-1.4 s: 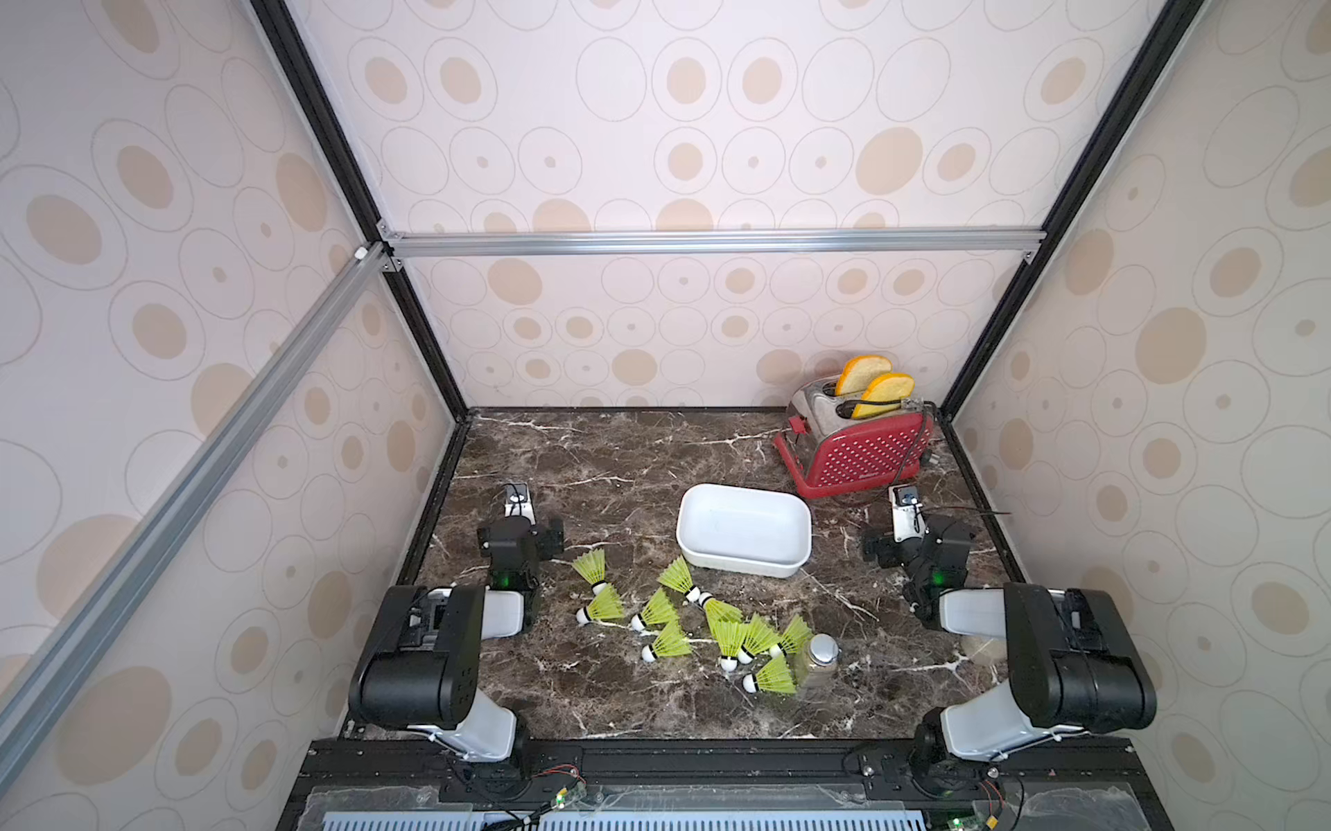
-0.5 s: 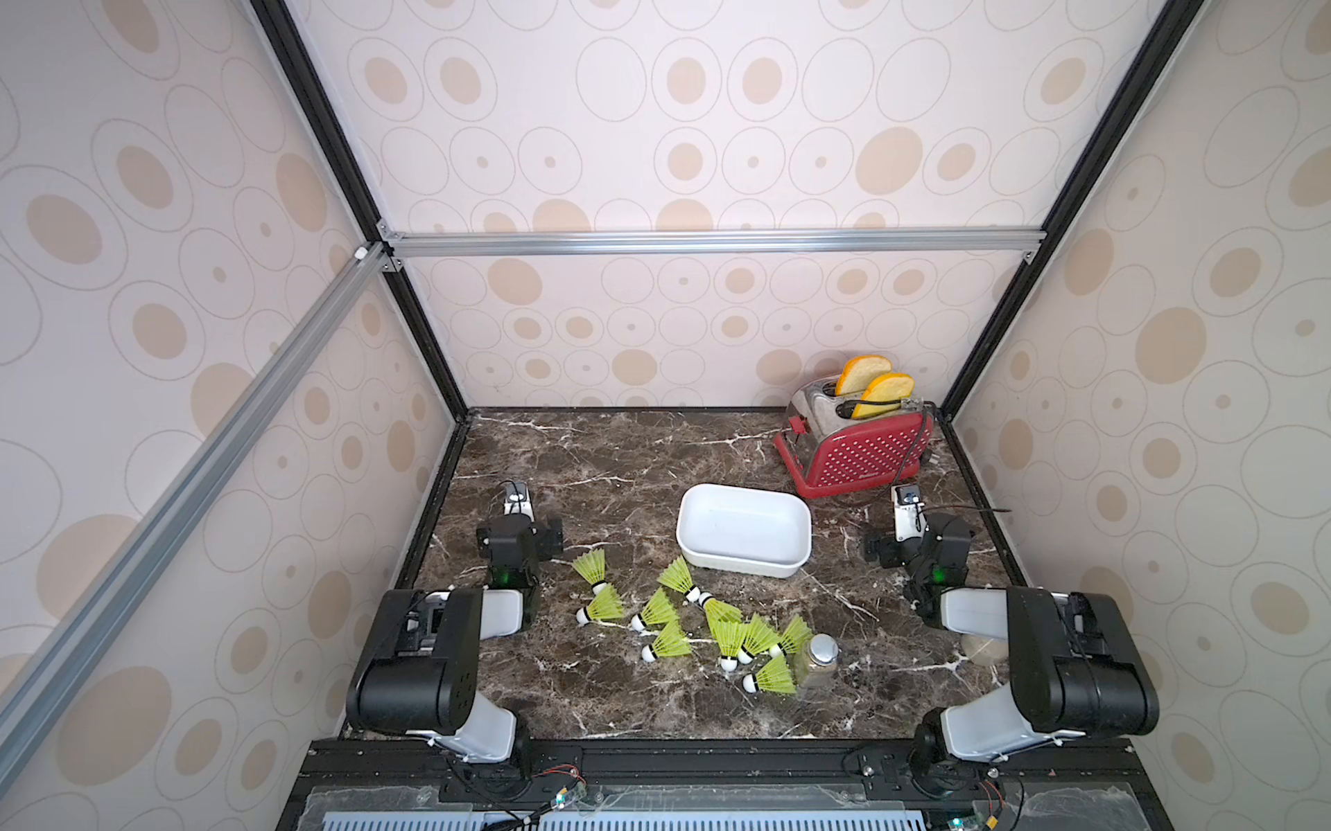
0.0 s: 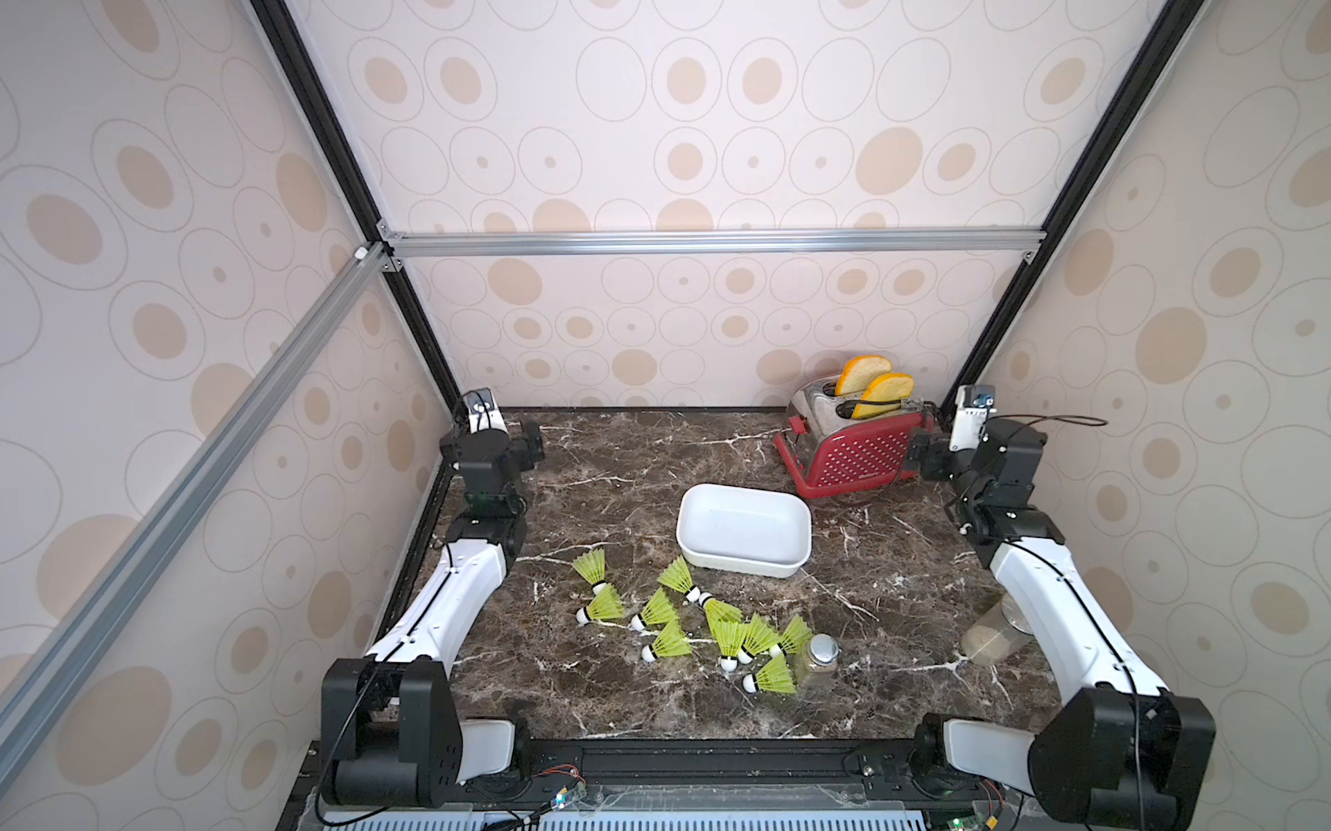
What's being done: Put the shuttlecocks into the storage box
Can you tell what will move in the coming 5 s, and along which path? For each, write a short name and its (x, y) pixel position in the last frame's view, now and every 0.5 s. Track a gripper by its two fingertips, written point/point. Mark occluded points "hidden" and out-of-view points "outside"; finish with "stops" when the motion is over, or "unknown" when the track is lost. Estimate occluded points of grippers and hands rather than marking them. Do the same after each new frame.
yellow shuttlecock: (790, 638) (790, 638) (790, 638) (790, 638) (790, 638) (790, 638) (790, 638) (793, 638) (796, 637) (805, 628) (817, 585)
robot's left gripper: (463, 429)/(521, 418) (465, 382)/(499, 339) (542, 457)/(576, 414) (587, 557)/(627, 534) (624, 597)/(661, 590) (630, 593)/(666, 588) (638, 598)/(671, 594) (624, 611)/(662, 607) (654, 630)/(687, 627) (656, 627)/(690, 624) (665, 600)/(699, 597)
robot's right gripper: (911, 427)/(969, 435) (909, 360)/(946, 394) (858, 448)/(910, 473) (832, 591)/(874, 597) (801, 616)/(828, 624) (800, 608)/(821, 615) (794, 615)/(812, 621) (795, 619)/(806, 623) (797, 618)/(797, 618) (808, 612)/(808, 612) (816, 561)/(816, 561)

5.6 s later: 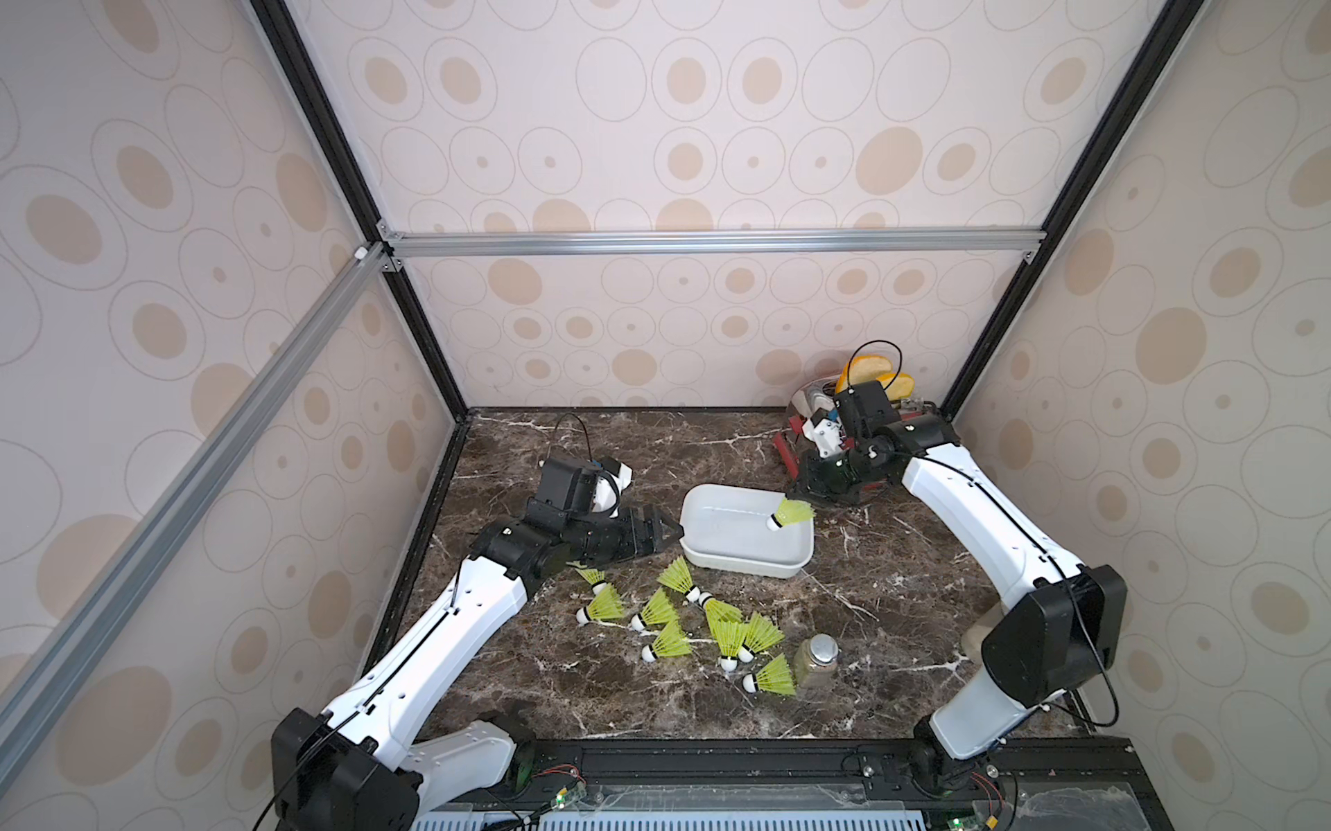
yellow shuttlecock: (790, 513) (740, 497) (713, 499) (714, 514) stops
robot's left gripper: (646, 545)/(682, 532) (623, 532)/(656, 510) (617, 533)/(651, 507) (616, 536)/(650, 509) (616, 539)/(650, 513) (617, 541)/(651, 514) (617, 540)/(652, 515) (623, 577)/(664, 562) (607, 634)/(648, 622) (609, 662)/(648, 650) (614, 664)/(651, 653)
robot's right gripper: (788, 495)/(788, 495) (745, 480)/(745, 480) (720, 484)/(720, 484) (719, 499)/(719, 499) (718, 503)/(720, 506) (719, 501)/(731, 519) (737, 480)/(751, 496) (747, 528)/(765, 531) (738, 605)/(754, 598) (731, 623)/(747, 613) (722, 624)/(736, 613)

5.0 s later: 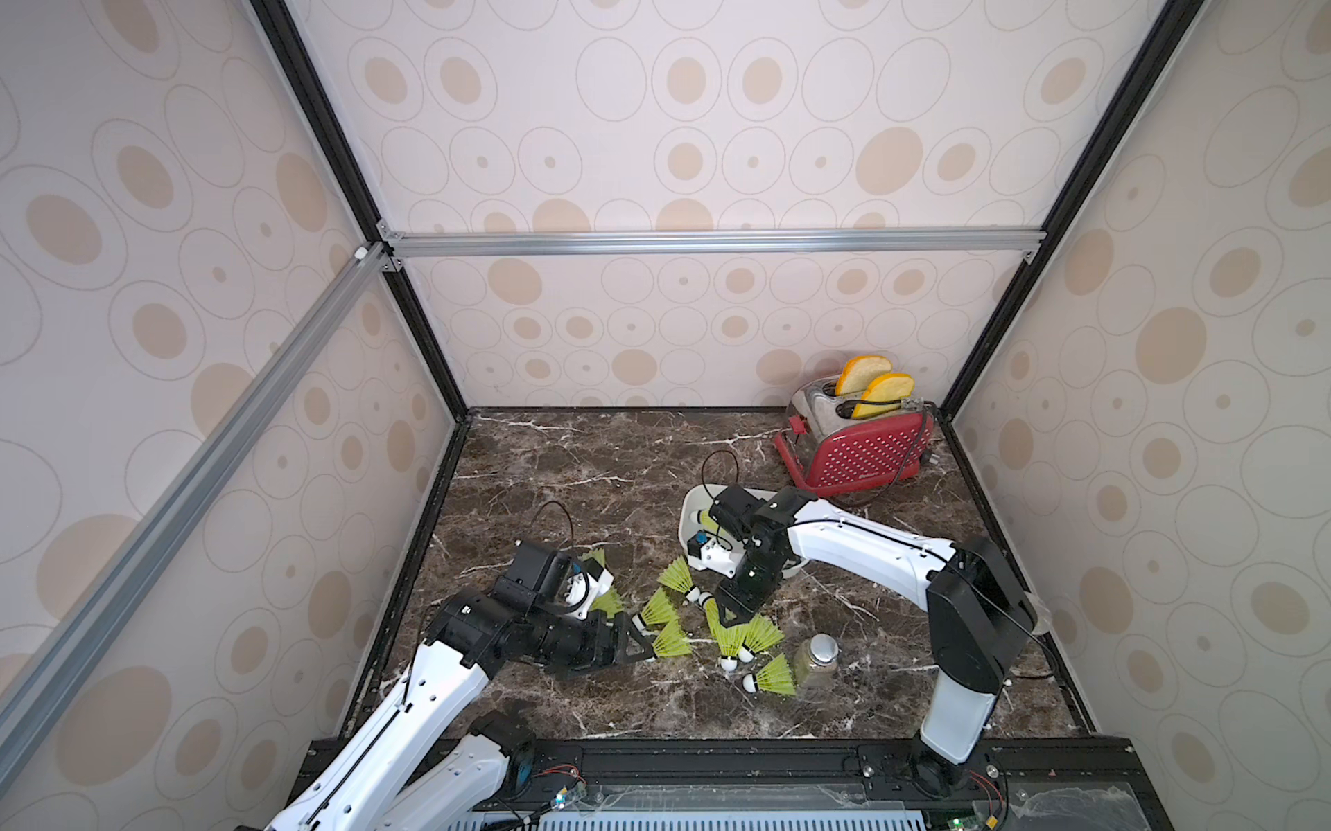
yellow shuttlecock: (728, 644) (728, 644) (733, 649) (742, 634) (769, 593) (780, 536) (762, 517) (744, 517) (734, 517) (724, 513) (720, 513)
robot's left gripper: (614, 664)/(651, 652) (618, 664)/(654, 652) (621, 660)/(657, 648) (622, 644)/(658, 632) (635, 604)/(671, 593) (639, 547)/(677, 537) (661, 525)/(702, 521) (674, 536)/(715, 537) stops
robot's right gripper: (723, 623)/(737, 612) (722, 636)/(735, 626) (730, 635)/(730, 634) (736, 626)/(736, 626) (765, 585)/(765, 585) (777, 518)/(777, 518) (762, 510)/(762, 510) (745, 509)/(745, 509) (736, 511)/(736, 511) (728, 505)/(728, 505) (724, 505)/(725, 507)

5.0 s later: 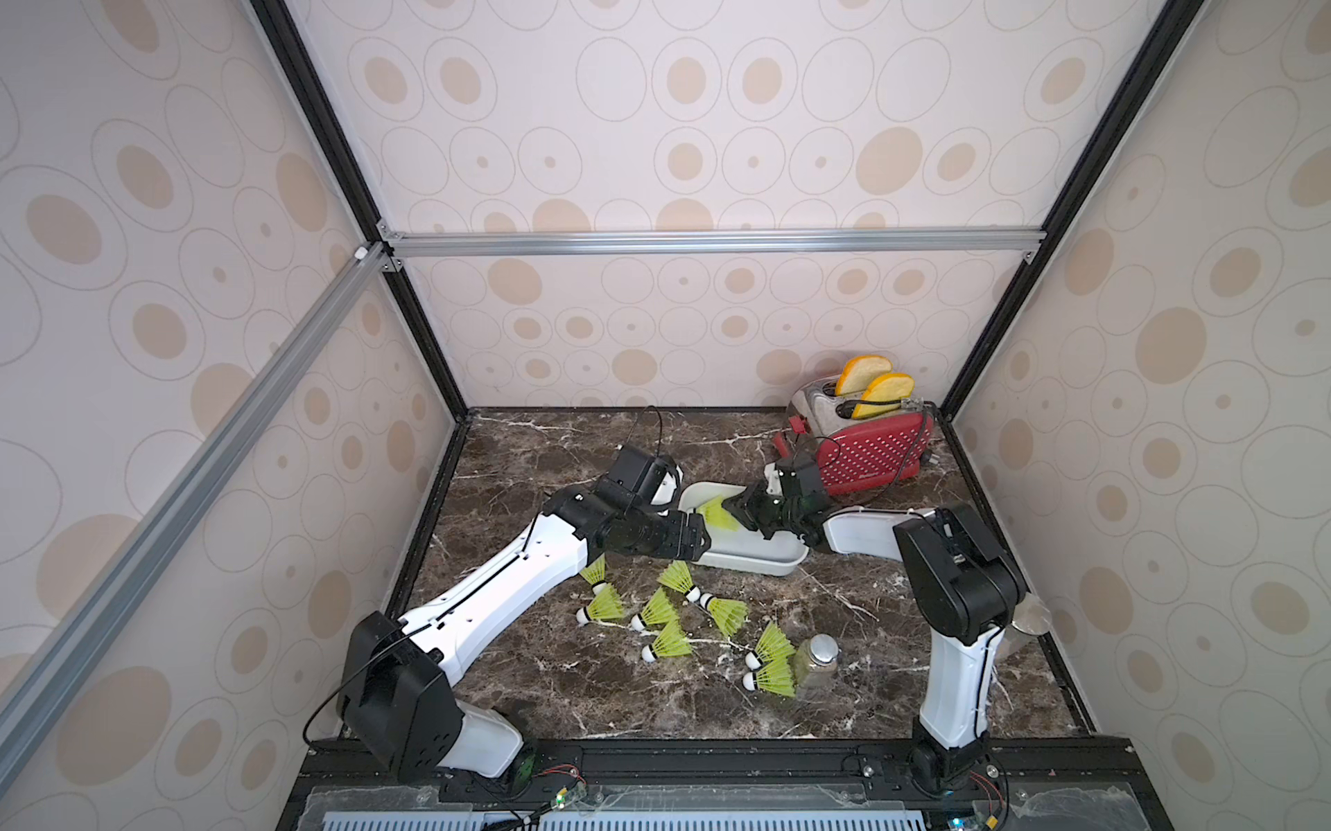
yellow shuttlecock: (722, 611) (722, 611) (722, 611) (722, 611) (722, 611) (722, 611) (722, 611) (732, 580) (749, 530) (726, 521) (715, 529)
robot's left gripper: (668, 542)/(709, 544) (666, 545)/(708, 546) (666, 546)/(708, 547) (655, 571)/(696, 573) (640, 619)/(680, 621) (636, 636)/(674, 638) (636, 635)/(674, 637) (636, 636)/(674, 638) (652, 600)/(689, 600) (665, 544)/(705, 538) (664, 542)/(703, 533)
robot's right gripper: (723, 504)/(725, 507) (721, 503)/(728, 515) (734, 492)/(741, 505) (763, 519)/(772, 529) (749, 592)/(761, 605) (730, 602)/(741, 617) (724, 607)/(732, 618) (735, 606)/(735, 606) (748, 535)/(748, 535) (723, 526)/(723, 526) (709, 529)/(709, 529)

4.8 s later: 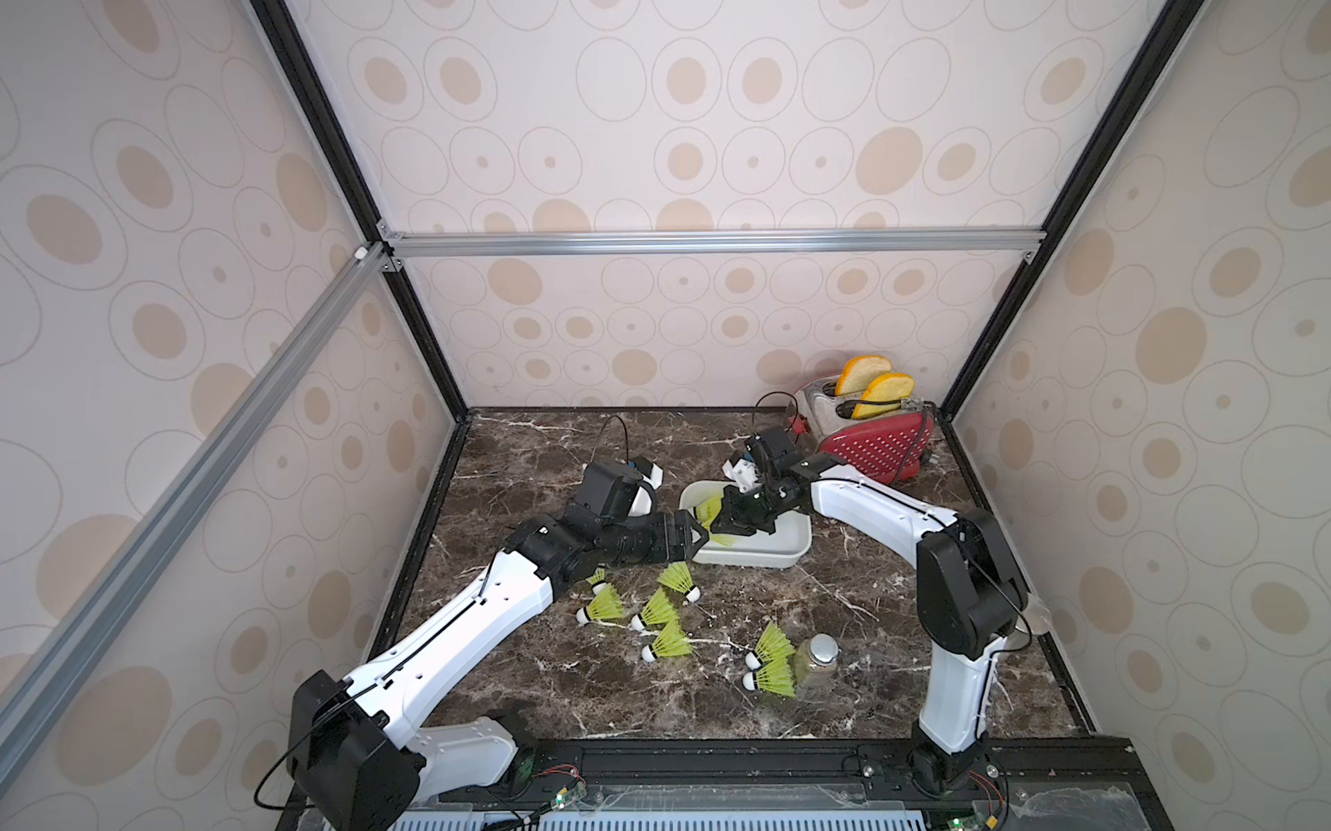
robot's left gripper: (667, 543)/(706, 536) (663, 541)/(701, 532) (664, 545)/(701, 535) (665, 545)/(702, 535) (666, 545)/(703, 535) (665, 548)/(702, 538) (666, 549)/(703, 539) (665, 549)/(702, 539) (659, 564)/(696, 557) (664, 614)/(701, 612) (665, 614)/(701, 612)
robot's right gripper: (713, 529)/(713, 529) (708, 531)/(708, 531) (709, 532)/(709, 532) (707, 533)/(707, 533) (706, 533)/(706, 533) (703, 532)/(709, 536) (703, 530)/(719, 538) (715, 507)/(735, 516) (754, 547)/(773, 553) (774, 626)/(793, 630) (769, 628)/(785, 631)

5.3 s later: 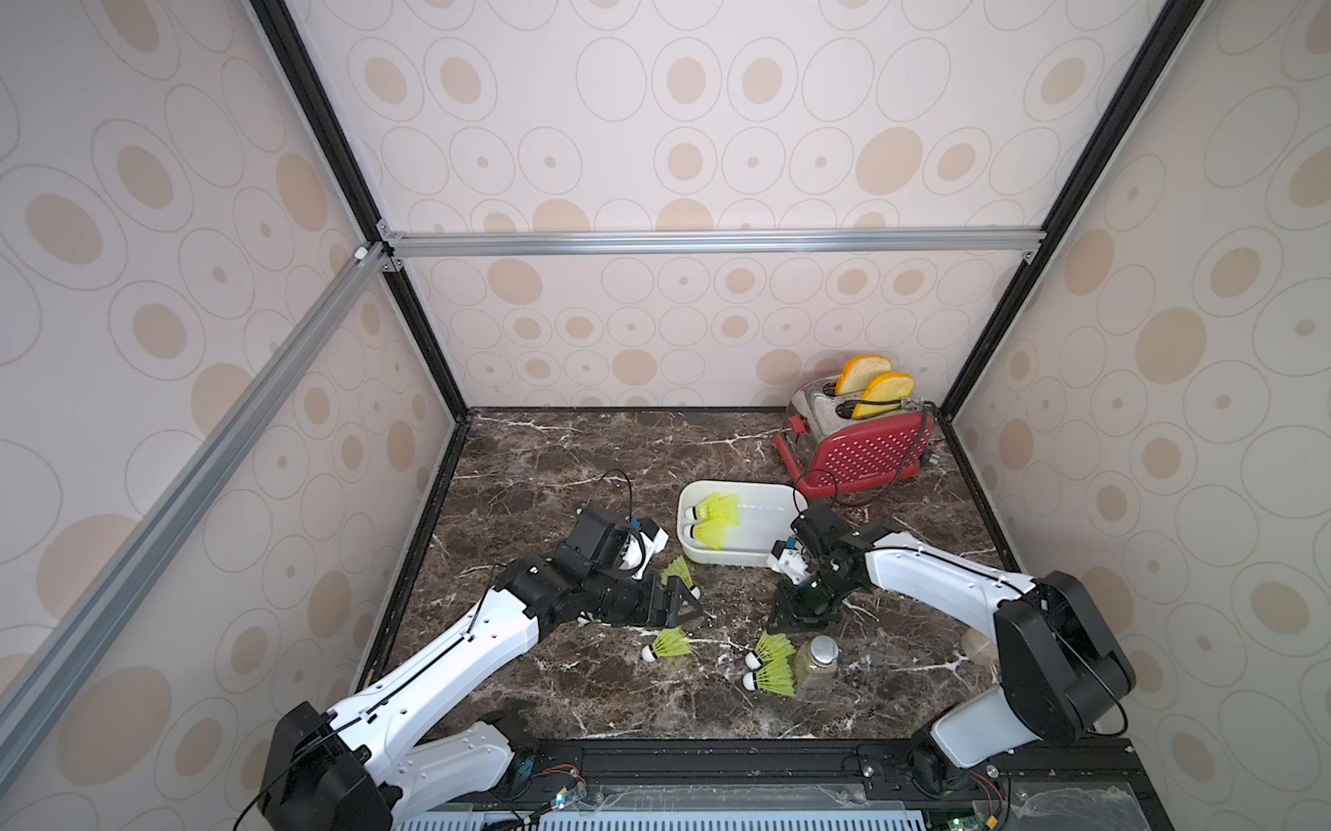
yellow shuttlecock: (767, 646) (767, 646) (769, 583) (765, 538) (756, 527) (745, 523) (733, 522) (727, 526) (726, 534) stops
robot's left gripper: (665, 613)/(701, 612) (665, 613)/(701, 611) (668, 590)/(704, 586) (667, 562)/(705, 555) (667, 557)/(705, 549) stops
robot's right gripper: (768, 629)/(780, 631) (771, 628)/(771, 628) (765, 565)/(765, 565) (762, 518)/(762, 518) (756, 513)/(756, 513) (744, 513)/(744, 513) (731, 512)/(731, 512) (728, 516)/(728, 516) (731, 521)/(731, 521) (730, 518)/(730, 518) (717, 520)/(717, 520)

